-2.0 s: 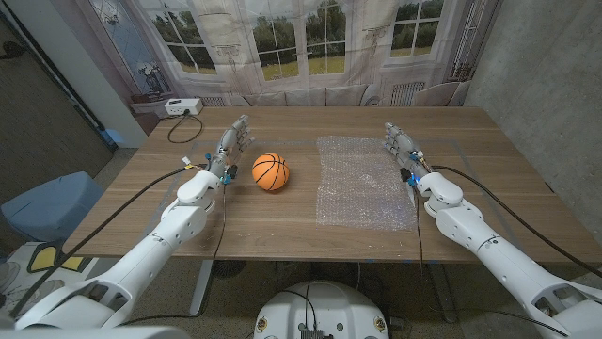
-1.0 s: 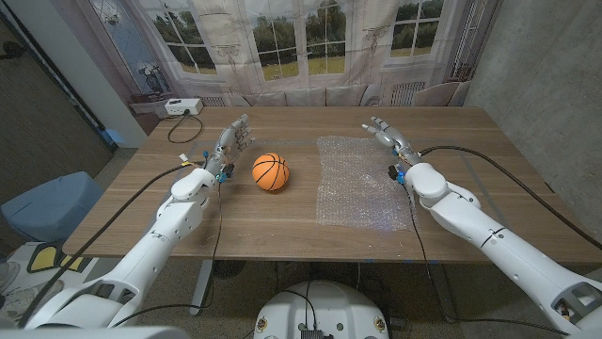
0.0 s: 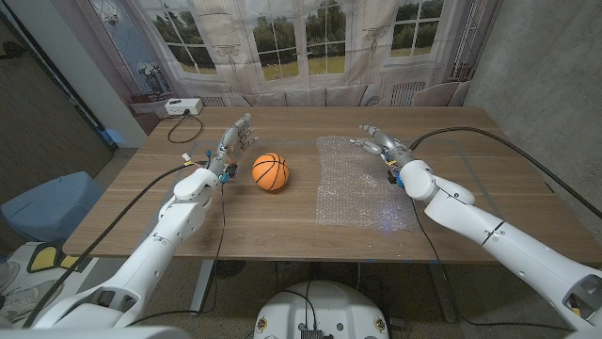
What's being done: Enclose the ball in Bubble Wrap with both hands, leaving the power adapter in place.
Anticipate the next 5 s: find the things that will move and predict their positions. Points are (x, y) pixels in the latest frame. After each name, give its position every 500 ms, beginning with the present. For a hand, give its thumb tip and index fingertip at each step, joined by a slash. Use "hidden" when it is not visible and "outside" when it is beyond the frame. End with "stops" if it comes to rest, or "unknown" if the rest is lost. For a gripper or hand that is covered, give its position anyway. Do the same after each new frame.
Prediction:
clear bubble wrap sheet: (363, 182) (363, 182) (363, 182) (363, 182) (363, 182) (365, 182) (365, 182) (364, 184) (370, 183) (362, 183) (351, 173)
right robot hand: (350, 140)/(360, 126) (352, 148)/(364, 131) (353, 157)/(365, 138) (353, 167)/(367, 148) (352, 175)/(365, 155) (353, 178)/(364, 157) (356, 176)/(364, 158) (362, 175)/(363, 160) (365, 169)/(365, 160) (361, 165)/(362, 158) (356, 151)/(357, 145)

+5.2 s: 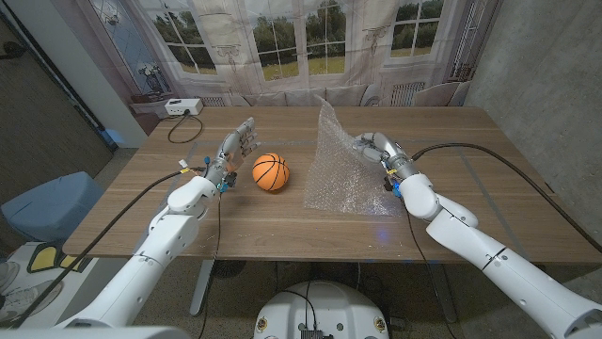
clear bubble wrap sheet: (347, 169) (335, 165) (322, 160) (309, 162) (294, 165) (289, 175) (287, 184) (286, 187) (285, 190) stops
left robot hand: (248, 125)/(253, 118) (239, 125)/(243, 118) (229, 125)/(233, 118) (219, 126)/(223, 119) (210, 128)/(214, 121) (206, 127)/(210, 120) (205, 126)/(209, 119) (202, 122)/(205, 115) (198, 118)/(202, 111) (196, 115)/(199, 107) (195, 114)/(199, 107)
right robot hand: (354, 146)/(355, 140) (340, 142)/(341, 135) (325, 138)/(327, 129) (310, 140)/(311, 130) (294, 142)/(293, 133) (285, 150)/(283, 140) (281, 157)/(278, 145) (278, 162)/(275, 144) (274, 166)/(271, 142) (269, 168)/(266, 140) (262, 161)/(257, 134)

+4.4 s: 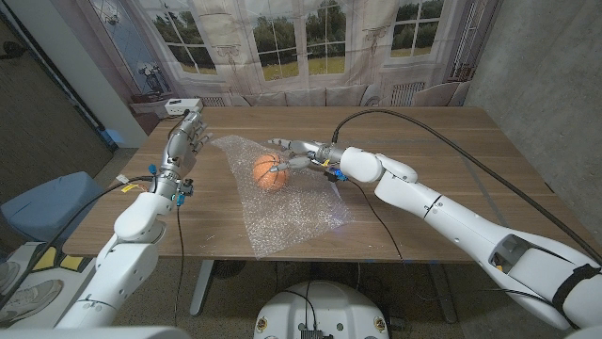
small orange basketball: (270, 171) (270, 171) (270, 172) (271, 172) (273, 172) (275, 171) (278, 172) (279, 171) (281, 163) (285, 146) (286, 129)
clear bubble wrap sheet: (284, 192) (285, 192) (285, 192) (287, 193) (293, 194) (300, 193) (302, 192) (302, 192) (300, 188) (296, 177) (293, 163)
left robot hand: (196, 115)/(199, 107) (195, 114)/(199, 107) (194, 114)/(199, 107) (193, 115)/(196, 108) (192, 117)/(196, 109) (192, 115)/(197, 108) (195, 112)/(199, 105) (199, 109)/(204, 103) (206, 110)/(211, 103) (216, 113)/(225, 106) (226, 113)/(241, 108)
right robot hand: (271, 169)/(268, 141) (263, 163)/(259, 135) (255, 160)/(250, 133) (248, 175)/(244, 144) (255, 184)/(250, 154) (265, 185)/(260, 156) (269, 184)/(262, 157) (271, 182)/(264, 157) (273, 172)/(266, 148) (275, 154)/(269, 129) (276, 136)/(273, 110)

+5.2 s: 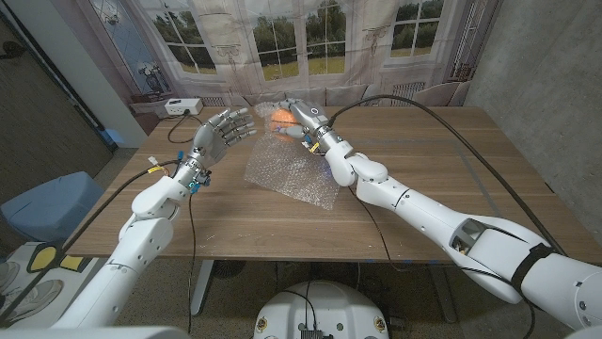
small orange basketball: (287, 122) (288, 111) (285, 106) (281, 102) (280, 105) (282, 120) (286, 137) (288, 154) (290, 159) (292, 165) (292, 169)
clear bubble wrap sheet: (292, 157) (293, 145) (289, 133) (286, 120) (283, 114) (283, 119) (286, 135) (287, 152) (288, 159) (289, 165) (290, 170)
left robot hand: (229, 111)/(247, 109) (239, 114)/(260, 116) (234, 116)/(261, 116) (230, 118)/(262, 117) (236, 116)/(264, 117) (255, 111)/(268, 117) (259, 114)/(272, 117) (262, 118)/(274, 120) (261, 117)/(274, 119) stops
right robot hand: (276, 130)/(276, 104) (277, 116)/(281, 91) (273, 111)/(278, 85) (269, 107)/(275, 79) (267, 111)/(273, 81) (271, 126)/(273, 96) (276, 143)/(276, 114) (278, 159)/(277, 132) (279, 165)/(278, 139) (279, 172)/(279, 146) (279, 176)/(278, 151)

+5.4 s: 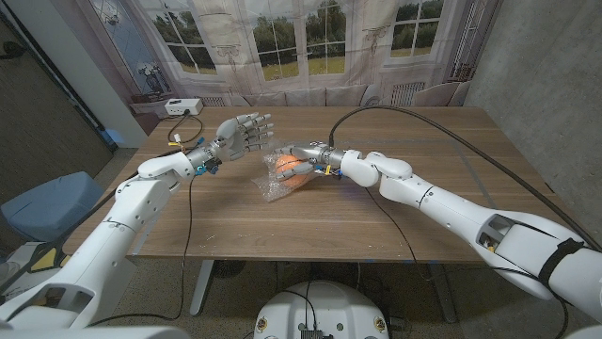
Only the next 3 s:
left robot hand: (258, 114)/(271, 116) (257, 113)/(269, 115) (254, 113)/(266, 114) (250, 110)/(261, 112) (241, 108)/(252, 107) (231, 108)/(242, 106) (222, 107)/(232, 105)
right robot hand: (277, 177)/(275, 151) (278, 177)/(276, 148) (277, 165)/(276, 138) (279, 144)/(278, 127) (290, 122)/(288, 111) (304, 119)/(303, 102) (317, 116)/(318, 92)

